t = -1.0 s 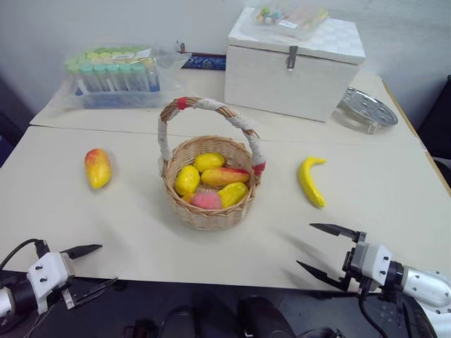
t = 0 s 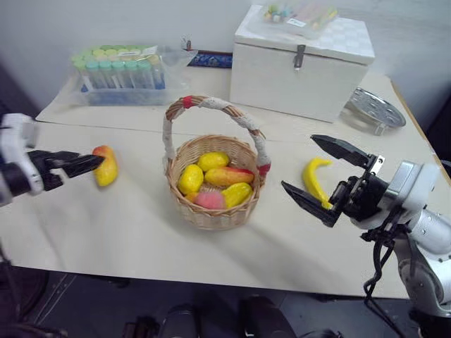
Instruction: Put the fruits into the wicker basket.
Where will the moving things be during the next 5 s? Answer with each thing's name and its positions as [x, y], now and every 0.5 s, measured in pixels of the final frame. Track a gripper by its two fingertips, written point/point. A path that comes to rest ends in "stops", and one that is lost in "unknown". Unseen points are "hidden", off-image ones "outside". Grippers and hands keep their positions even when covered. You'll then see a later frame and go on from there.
red-yellow mango: [105, 165] [109, 158] [97, 140] [193, 148] [214, 168] [202, 179] [201, 179] [198, 179] stops
yellow banana: [314, 182] [318, 181] [316, 181] [321, 183] [312, 180] [311, 180] [311, 178] [303, 182] [280, 191] [245, 183] [216, 177]
wicker basket with handle: [215, 170] [221, 169] [219, 169] [225, 169] [215, 168] [212, 168] [211, 169] [208, 168] stops
left gripper: [80, 154]/[105, 158] [117, 154]/[126, 157] [97, 142]/[110, 144] [185, 140]/[196, 168] [213, 156]/[221, 187] [130, 151]/[134, 184] [145, 168]/[144, 207] [136, 173]/[137, 212] [127, 177]/[129, 214] [131, 177]/[133, 213] [135, 175]/[137, 211]
right gripper: [310, 136]/[281, 181] [305, 133]/[280, 180] [309, 136]/[283, 181] [335, 151]/[309, 187] [343, 165]/[316, 199] [372, 219]/[345, 238] [340, 189]/[317, 203] [316, 188]/[302, 198] [302, 199]/[296, 215] [271, 189]/[269, 217] [253, 183]/[256, 221]

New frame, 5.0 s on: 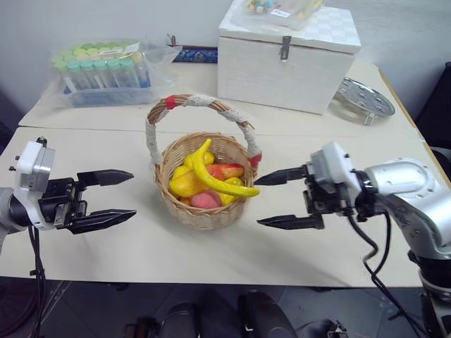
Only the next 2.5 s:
red-yellow mango: [197, 180] [198, 181] [223, 172] [290, 149] [332, 139] [328, 139]
yellow banana: [216, 177] [225, 173] [252, 171] [322, 160] [352, 161] [351, 160]
wicker basket with handle: [205, 170] [206, 170] [236, 161] [309, 137] [347, 134] [343, 134]
left gripper: [135, 175]/[137, 211] [145, 175]/[146, 211] [152, 173]/[152, 208] [161, 168]/[160, 203] [171, 168]/[170, 203] [156, 190]/[159, 225]
right gripper: [253, 183]/[256, 221] [244, 161]/[244, 183] [272, 151]/[269, 159] [347, 137]/[339, 144] [385, 143]/[364, 150] [385, 181]/[359, 212]

